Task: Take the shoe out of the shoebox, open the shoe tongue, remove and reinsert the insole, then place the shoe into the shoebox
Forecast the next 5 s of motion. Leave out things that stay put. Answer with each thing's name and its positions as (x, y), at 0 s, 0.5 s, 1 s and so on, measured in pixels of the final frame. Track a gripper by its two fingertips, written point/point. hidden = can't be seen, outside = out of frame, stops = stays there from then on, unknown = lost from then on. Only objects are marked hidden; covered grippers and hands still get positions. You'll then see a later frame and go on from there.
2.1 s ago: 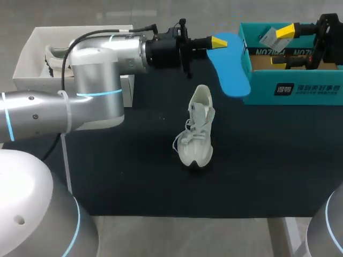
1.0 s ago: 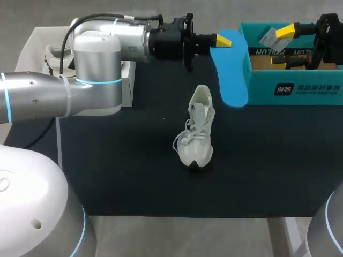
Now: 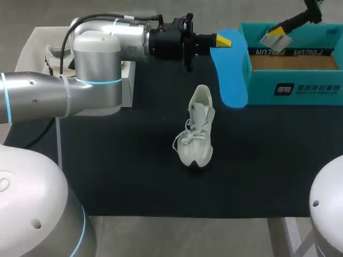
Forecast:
robot's right gripper: outside/(264, 32) (239, 4)/(270, 27) (235, 9)/(273, 20) (213, 23)/(250, 27) (214, 37)/(253, 40) (216, 39)/(254, 44) (217, 40)/(255, 45) (217, 40)/(255, 45) (214, 30)/(251, 40) (234, 28)/(267, 41) (243, 29)/(270, 46)

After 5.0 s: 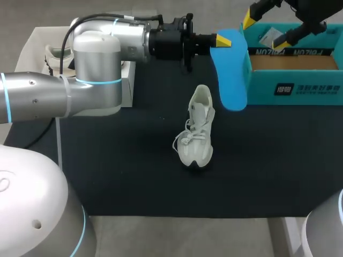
blue and black insole: (230, 67) (230, 67) (230, 67) (230, 67) (230, 67) (226, 63) (221, 58) (220, 52) (219, 48) (217, 44) (217, 44)
robot's left gripper: (230, 47)/(230, 46) (230, 47)/(230, 46) (230, 47)/(230, 46) (230, 47)/(230, 46) (230, 47)/(230, 46) (226, 41)/(226, 40) (223, 39)/(223, 38) (222, 42)/(222, 42) (219, 43)/(220, 44) (216, 44)/(216, 45) (217, 46)/(216, 47)
robot's right gripper: (243, 29)/(270, 46) (247, 35)/(268, 55) (256, 45)/(262, 67) (267, 42)/(261, 65) (266, 39)/(262, 63) stops

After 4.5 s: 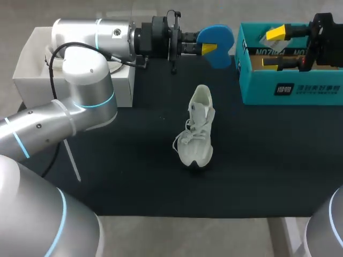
blue and black insole: (217, 44) (217, 44) (217, 43) (221, 41) (227, 42) (233, 41) (237, 40) (237, 39) (237, 39) (244, 36) (248, 31)
robot's left gripper: (216, 44)/(216, 45) (217, 46)/(216, 47) (216, 44)/(216, 45) (221, 47)/(221, 48) (228, 52)/(228, 53) (235, 49)/(235, 50) (238, 47)/(238, 47) (238, 48)/(238, 48) (237, 48)/(237, 53) (216, 36)/(213, 59) (178, 43)/(171, 66)
robot's right gripper: (266, 39)/(262, 63) (266, 39)/(262, 62) (266, 38)/(262, 61) (264, 29)/(261, 53) (250, 38)/(250, 52) (243, 40)/(243, 49) (239, 44)/(239, 49) (240, 45)/(239, 49) (239, 47)/(239, 49) (247, 43)/(247, 45) (253, 40)/(253, 41)

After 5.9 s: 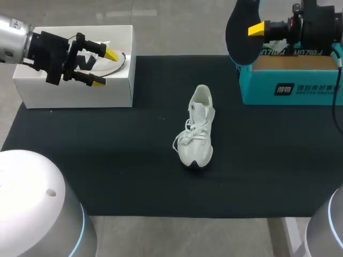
blue and black insole: (244, 25) (243, 13) (241, 2) (235, 9) (229, 16) (223, 23) (215, 29) (212, 30) (211, 35) (213, 46) (212, 51)
robot's right gripper: (248, 34)/(248, 35) (245, 26)/(246, 27) (242, 11)/(242, 12) (242, 12)/(242, 12) (230, 15)/(230, 15) (225, 36)/(226, 36) (212, 48)/(213, 48) (212, 45)/(213, 45) (212, 47)/(212, 48) (214, 62)/(215, 62) (213, 68)/(213, 68)

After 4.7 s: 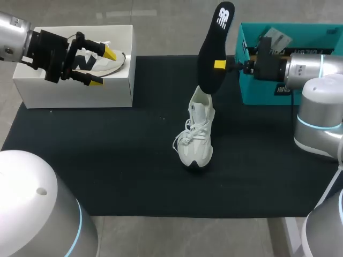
blue and black insole: (214, 50) (211, 51) (208, 51) (203, 56) (204, 64) (204, 71) (202, 80) (203, 85) (204, 86) (203, 90) (202, 94)
robot's right gripper: (215, 65)/(215, 66) (211, 68)/(212, 68) (210, 68)/(210, 68) (201, 73)/(201, 73) (204, 80)/(205, 80) (205, 87)/(206, 86) (202, 97)/(203, 96) (201, 102)/(202, 101) (203, 89)/(206, 88) (202, 97)/(202, 97) (203, 91)/(205, 91)

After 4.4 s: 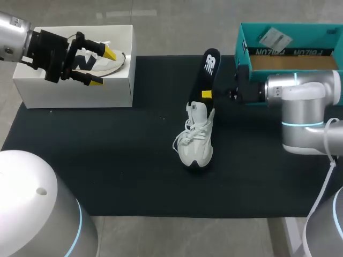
blue and black insole: (203, 89) (202, 93) (202, 97) (201, 106) (201, 110) (200, 116) (200, 122) (200, 123) (200, 126) stops
robot's right gripper: (202, 96)/(202, 96) (203, 94)/(204, 94) (202, 86)/(203, 86) (199, 101)/(199, 102) (201, 87)/(203, 87) (198, 94)/(199, 94) (197, 97)/(198, 98) (199, 92)/(199, 92) (194, 101)/(195, 101) (194, 98)/(195, 99) (194, 93)/(198, 93)

